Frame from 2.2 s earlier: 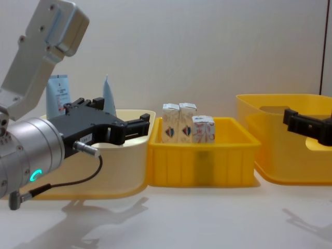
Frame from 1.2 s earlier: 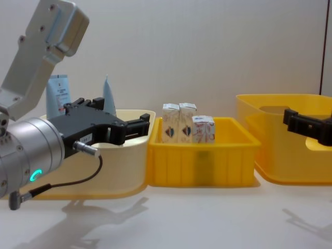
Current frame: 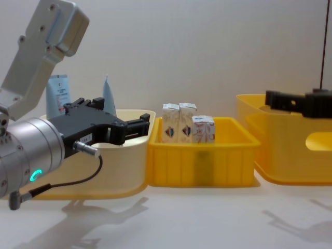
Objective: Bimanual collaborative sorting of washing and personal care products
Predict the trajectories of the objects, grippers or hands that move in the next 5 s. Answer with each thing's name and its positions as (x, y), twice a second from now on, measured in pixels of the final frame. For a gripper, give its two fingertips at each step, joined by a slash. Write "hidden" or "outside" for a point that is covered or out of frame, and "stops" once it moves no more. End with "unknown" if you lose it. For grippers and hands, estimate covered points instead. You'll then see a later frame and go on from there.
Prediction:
pink patterned soap box: (204, 146) (204, 146) (204, 146) (204, 146) (204, 146) (204, 146) (204, 146) (204, 145) (204, 145) (204, 144) (210, 119)
right gripper: (269, 99)/(316, 95) (248, 59)/(294, 65) (225, 74)/(271, 80) (204, 89)/(251, 93) (193, 103)/(238, 102) (186, 117)/(229, 114) (182, 125)/(224, 124) (182, 126)/(220, 125) (186, 126)/(215, 124) (189, 126)/(210, 123) (196, 103)/(213, 100)

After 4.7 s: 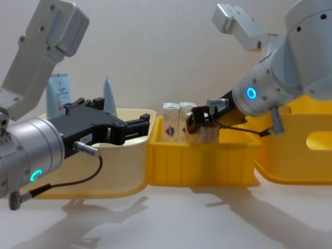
pink patterned soap box: (204, 144) (214, 103) (241, 63) (278, 46) (298, 93) (311, 151) (309, 156) stops
left gripper: (146, 123)/(99, 105) (146, 123)/(99, 105) (146, 123)/(99, 105) (146, 123)/(99, 105) (146, 123)/(99, 105) (146, 123)/(99, 105) (146, 122)/(99, 105) (136, 109)/(88, 89) (107, 99)/(59, 80) (74, 111)/(27, 96) (59, 118)/(15, 106)
right gripper: (190, 126)/(208, 123) (200, 87)/(217, 84) (227, 49)/(244, 46) (265, 33)/(281, 30) (264, 57)/(284, 53) (243, 84)/(273, 76) (234, 93)/(268, 85) (232, 96)/(266, 88) stops

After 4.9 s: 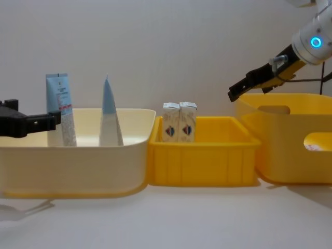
blue and white cleanser tube: (61, 123) (61, 123) (61, 123) (61, 123) (65, 123) (68, 122) (70, 122) (70, 122) (70, 122) (66, 107) (64, 62)
left gripper: (57, 118)/(12, 106) (68, 116)/(27, 105) (76, 117)/(39, 106) (85, 116)/(51, 105) (85, 112)/(64, 104) (82, 109)/(73, 106) (81, 108)/(76, 106) (81, 108)/(76, 106) (81, 108)/(76, 106) (78, 93)/(72, 91) (74, 45)/(68, 44)

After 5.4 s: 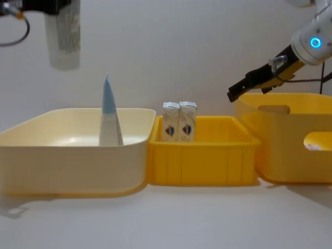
blue and white cleanser tube: (62, 21) (85, 0) (97, 0) (101, 0) (104, 0) (110, 0) (115, 0) (113, 0) (115, 0) (118, 0) (122, 0)
left gripper: (71, 0)/(65, 0) (91, 0)/(86, 0) (102, 0)/(96, 0) (106, 0)/(100, 0) (109, 0)/(104, 0) (115, 0)/(110, 0) (119, 0)/(114, 0) (118, 0)/(113, 0) (120, 0)/(115, 0) (123, 0)/(117, 0) (127, 0)/(122, 0)
right gripper: (231, 97)/(265, 89) (222, 84)/(253, 72) (206, 55)/(230, 41) (193, 64)/(216, 46) (181, 73)/(202, 50) (161, 47)/(180, 25) (145, 23)/(162, 4) (143, 8)/(158, 0) (136, 3)/(151, 0) (128, 7)/(145, 0) (122, 11)/(139, 0)

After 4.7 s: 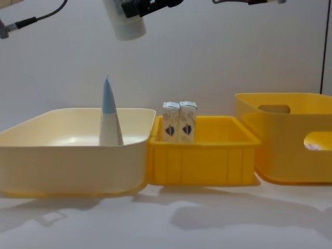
blue and white cleanser tube: (119, 0) (125, 0) (129, 0) (128, 0) (124, 0) (123, 0) (123, 0) (123, 0) (134, 0) (144, 0) (198, 0)
left gripper: (123, 0)/(118, 0) (129, 0)/(124, 0) (133, 0)/(128, 0) (133, 0)/(128, 0) (133, 0)/(128, 0) (133, 0)/(128, 0) (142, 0)/(118, 0) (148, 0)/(107, 0) outside outside outside
right gripper: (126, 10)/(142, 0) (120, 11)/(137, 0) (114, 15)/(132, 0) (108, 20)/(124, 3) (105, 21)/(115, 9) (104, 21)/(113, 10) (104, 21)/(113, 10) (104, 21)/(113, 10) (115, 18)/(124, 8) (126, 16)/(135, 6) (180, 11)/(189, 2)

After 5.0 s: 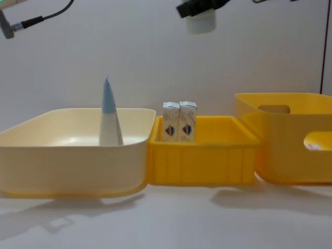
blue and white cleanser tube: (198, 0) (241, 0) (258, 24) (261, 43) (272, 44) hidden hidden hidden hidden hidden hidden
right gripper: (180, 11)/(189, 2) (225, 21)/(233, 13) (246, 52)/(254, 44) (253, 75)/(263, 68) (264, 77)/(275, 70) (269, 84)/(285, 77) (273, 91)/(294, 84) (274, 94)/(300, 88) stops

